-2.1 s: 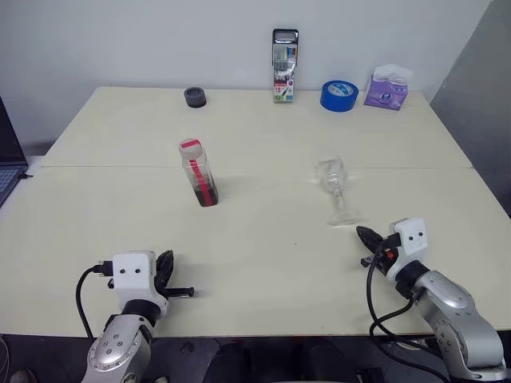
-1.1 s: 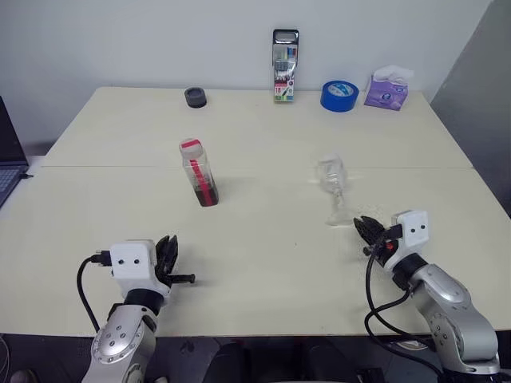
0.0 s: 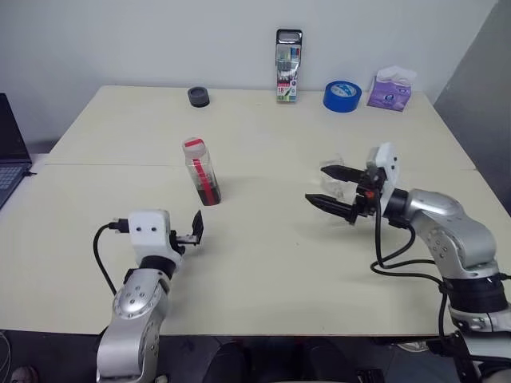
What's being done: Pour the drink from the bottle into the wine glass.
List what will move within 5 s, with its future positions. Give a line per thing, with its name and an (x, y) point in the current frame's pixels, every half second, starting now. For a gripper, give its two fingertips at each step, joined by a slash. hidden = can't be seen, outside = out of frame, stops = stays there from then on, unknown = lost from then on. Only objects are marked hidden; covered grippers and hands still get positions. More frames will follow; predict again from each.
clear bottle with dark drink: (201, 175) (201, 175) (201, 175) (201, 175) (201, 175) (205, 179) (223, 193) (263, 208) (270, 203) (270, 206) (273, 211)
translucent bottle cap with red stripe: (192, 146) (192, 146) (192, 146) (192, 146) (192, 146) (196, 150) (218, 163) (263, 176) (271, 172) (270, 176) (271, 180)
left gripper: (155, 213)/(200, 210) (167, 191)/(211, 188) (178, 174)/(220, 172) (182, 160)/(222, 158) (184, 157)/(218, 154) (191, 159)/(217, 157) (213, 170)/(239, 176) (265, 184)/(285, 200) (276, 179)/(294, 194) (281, 180)/(297, 197) (287, 187)/(300, 204)
right gripper: (305, 195)/(320, 168) (295, 195)/(310, 167) (292, 195)/(306, 167) (291, 196)/(305, 167) (291, 196)/(306, 168) (289, 195)/(305, 167) (276, 191)/(293, 162) (252, 185)/(269, 157) (253, 176)/(266, 155) (256, 175)/(262, 158) (259, 185)/(261, 161)

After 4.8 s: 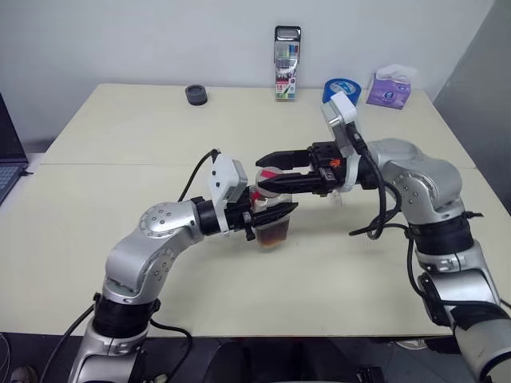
clear bottle with dark drink: (271, 211) (276, 211) (279, 208) (279, 208) (278, 208) (278, 207) (271, 209) (280, 213) (285, 209) stops
translucent bottle cap with red stripe: (269, 180) (275, 180) (279, 176) (278, 177) (278, 176) (278, 176) (270, 177) (280, 180) stops
left gripper: (285, 186)/(299, 204) (289, 187)/(303, 205) (291, 184)/(305, 201) (291, 183)/(304, 200) (290, 183)/(304, 201) (290, 183)/(304, 200) (286, 184)/(298, 201) (297, 188)/(309, 205) stops
right gripper: (257, 184)/(255, 164) (262, 186)/(270, 158) (261, 179)/(277, 153) (266, 166)/(272, 158) (262, 180)/(273, 160) (262, 178)/(272, 160) (258, 184)/(257, 163) (270, 193)/(271, 159) (268, 178)/(286, 146) (274, 174)/(285, 156) (267, 185)/(281, 161)

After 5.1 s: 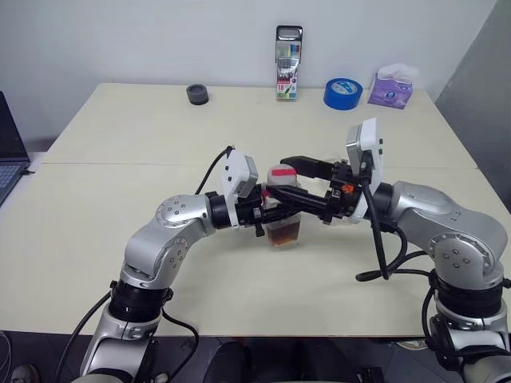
clear bottle with dark drink: (283, 209) (283, 209) (268, 206) (287, 215) (286, 212) (286, 210) (286, 210) (285, 210) (284, 210) (280, 208) (284, 212)
translucent bottle cap with red stripe: (282, 177) (283, 177) (266, 175) (286, 184) (284, 180) (284, 178) (284, 178) (283, 178) (283, 176) (279, 177) (283, 182)
left gripper: (296, 186)/(309, 203) (296, 186)/(309, 203) (283, 183)/(295, 200) (302, 193)/(315, 212) (300, 190)/(313, 208) (299, 188)/(312, 207) (299, 188)/(311, 206) (299, 188)/(311, 206) (298, 187)/(311, 205) (295, 186)/(309, 204) (300, 190)/(313, 209)
right gripper: (265, 188)/(280, 161) (268, 183)/(278, 162) (259, 186)/(252, 163) (285, 206)/(283, 164) (273, 191)/(284, 155) (269, 189)/(286, 154) (272, 190)/(289, 155) (276, 192)/(291, 159) (272, 187)/(284, 165) (275, 190)/(277, 164) (295, 210)/(292, 173)

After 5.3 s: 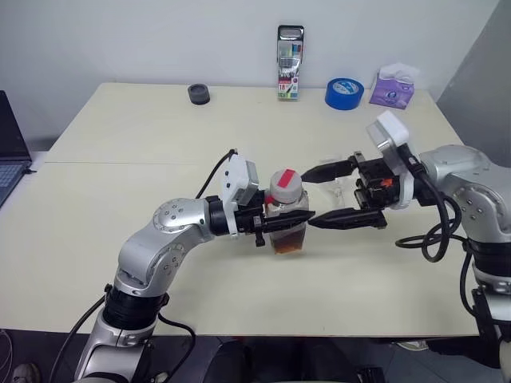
clear bottle with dark drink: (287, 215) (287, 212) (287, 208) (286, 208) (286, 208) (285, 208) (285, 207) (286, 208) (284, 203) (282, 195) (286, 205)
translucent bottle cap with red stripe: (286, 184) (286, 180) (286, 176) (285, 176) (285, 176) (284, 175) (285, 175) (285, 176) (283, 169) (279, 159) (330, 149)
left gripper: (303, 193)/(315, 212) (302, 190)/(315, 209) (301, 187)/(314, 205) (301, 187)/(313, 204) (300, 187)/(312, 205) (300, 187)/(312, 205) (299, 187)/(312, 205) (299, 187)/(312, 206) (299, 182)/(312, 200) (298, 173)/(311, 190) (301, 185)/(314, 203)
right gripper: (307, 222)/(300, 178) (286, 198)/(292, 160) (273, 184)/(290, 150) (281, 186)/(296, 152) (274, 187)/(289, 154) (274, 187)/(289, 154) (283, 190)/(297, 157) (277, 189)/(290, 156) (268, 180)/(279, 150) (262, 166)/(270, 143) (312, 153)/(324, 137)

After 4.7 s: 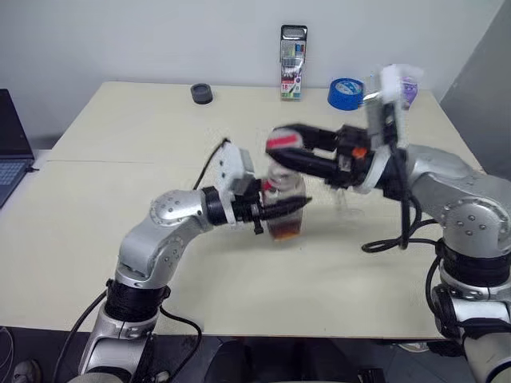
clear bottle with dark drink: (284, 201) (288, 208) (291, 210) (290, 210) (280, 205) (239, 191) (169, 174) (149, 178) (149, 175) stops
translucent bottle cap with red stripe: (284, 144) (361, 153) (390, 209) (390, 217) stops
left gripper: (299, 181)/(312, 199) (303, 188)/(316, 206) (307, 190)/(320, 207) (305, 190)/(318, 207) (295, 184)/(309, 201) (244, 169)/(263, 181) (154, 153)/(183, 152) (131, 155)/(159, 156) (133, 153)/(162, 154) (129, 161)/(169, 164) (145, 207)/(180, 209)
right gripper: (266, 151)/(274, 129) (343, 154)/(358, 142) (375, 207)/(396, 201) (375, 214)/(404, 212) (359, 203)/(385, 190) (325, 181)/(336, 150) (286, 170)/(299, 133) (273, 168)/(289, 131) (272, 166)/(290, 132) (273, 169)/(291, 136) (280, 180)/(299, 148)

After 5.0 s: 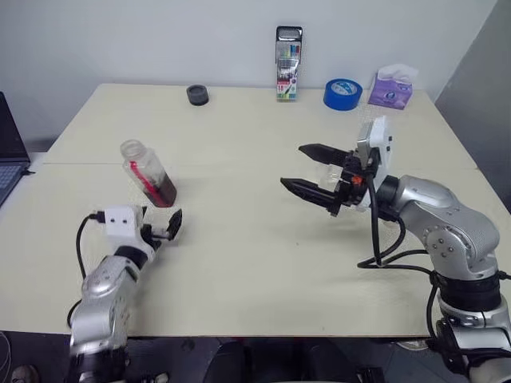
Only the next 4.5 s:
clear wine glass: (337, 191) (337, 191) (337, 191) (337, 191) (337, 191) (337, 191) (337, 189) (286, 124) (281, 133) (280, 156)
left gripper: (145, 207)/(180, 209) (219, 204)/(248, 231) (230, 226)/(255, 256) (236, 243)/(263, 273) (239, 247)/(267, 278) (238, 247)/(266, 278) (237, 247)/(265, 279) (237, 253)/(266, 285) (212, 246)/(248, 267) (208, 247)/(244, 268)
right gripper: (280, 180)/(299, 148) (319, 168)/(342, 145) (334, 177)/(361, 162) (333, 194)/(364, 179) (323, 198)/(360, 189) (326, 198)/(355, 193) (335, 198)/(343, 196) (286, 149)/(292, 146) (273, 152)/(280, 149) (277, 173)/(283, 171)

